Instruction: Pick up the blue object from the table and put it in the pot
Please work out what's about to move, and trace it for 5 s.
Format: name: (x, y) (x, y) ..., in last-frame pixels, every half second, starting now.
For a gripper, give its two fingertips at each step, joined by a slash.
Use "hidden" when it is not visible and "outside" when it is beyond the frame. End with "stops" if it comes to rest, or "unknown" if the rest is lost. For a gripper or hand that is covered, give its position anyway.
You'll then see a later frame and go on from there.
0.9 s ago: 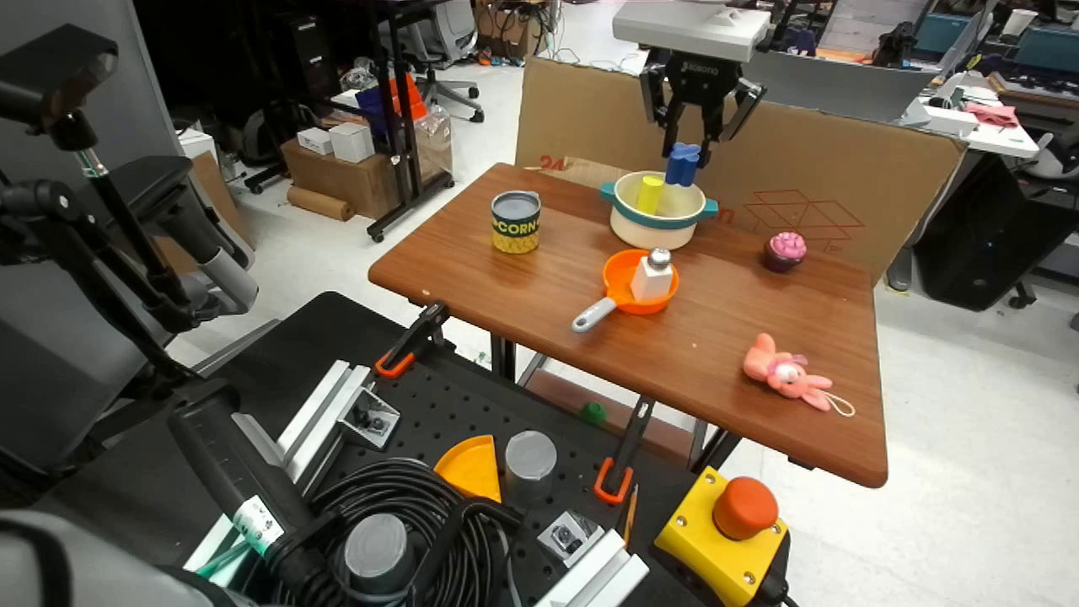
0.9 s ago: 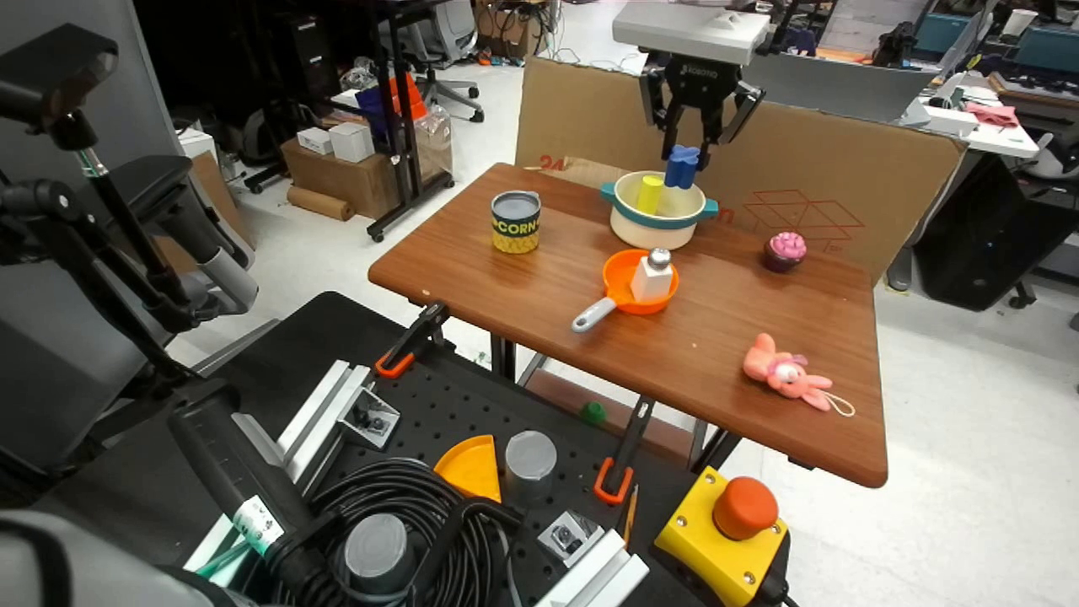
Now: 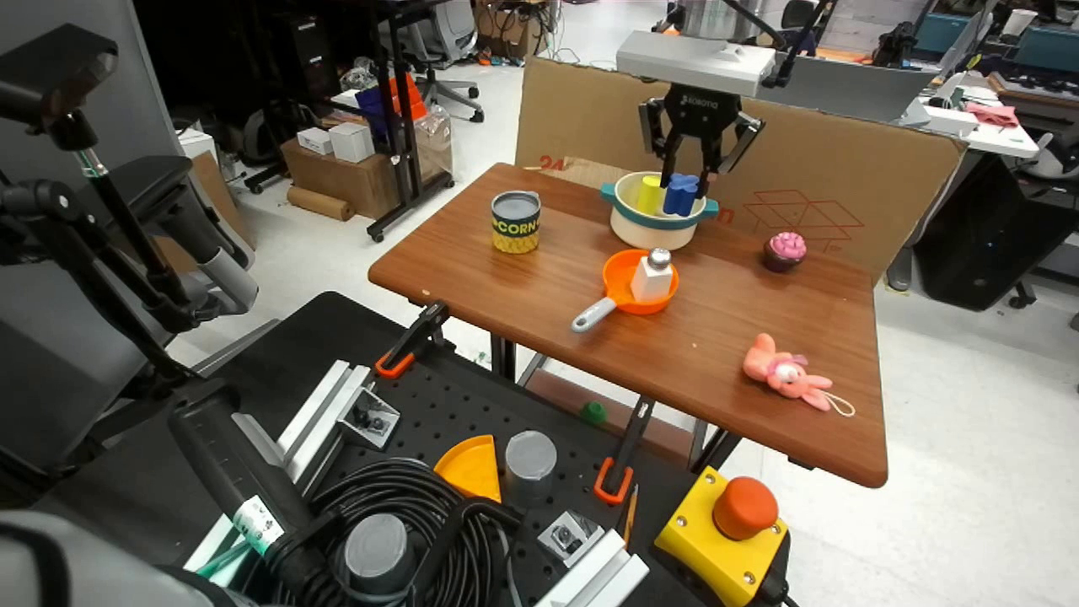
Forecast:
blue block: (681, 196) (676, 204) (669, 214) stops
gripper: (700, 195)/(669, 186) (699, 188)/(667, 179) (701, 184)/(664, 174) (722, 184)/(654, 167) (729, 191)/(661, 172) (753, 192)/(675, 171) (766, 206)/(676, 182) (780, 222)/(679, 198) (776, 227)/(674, 203) stops

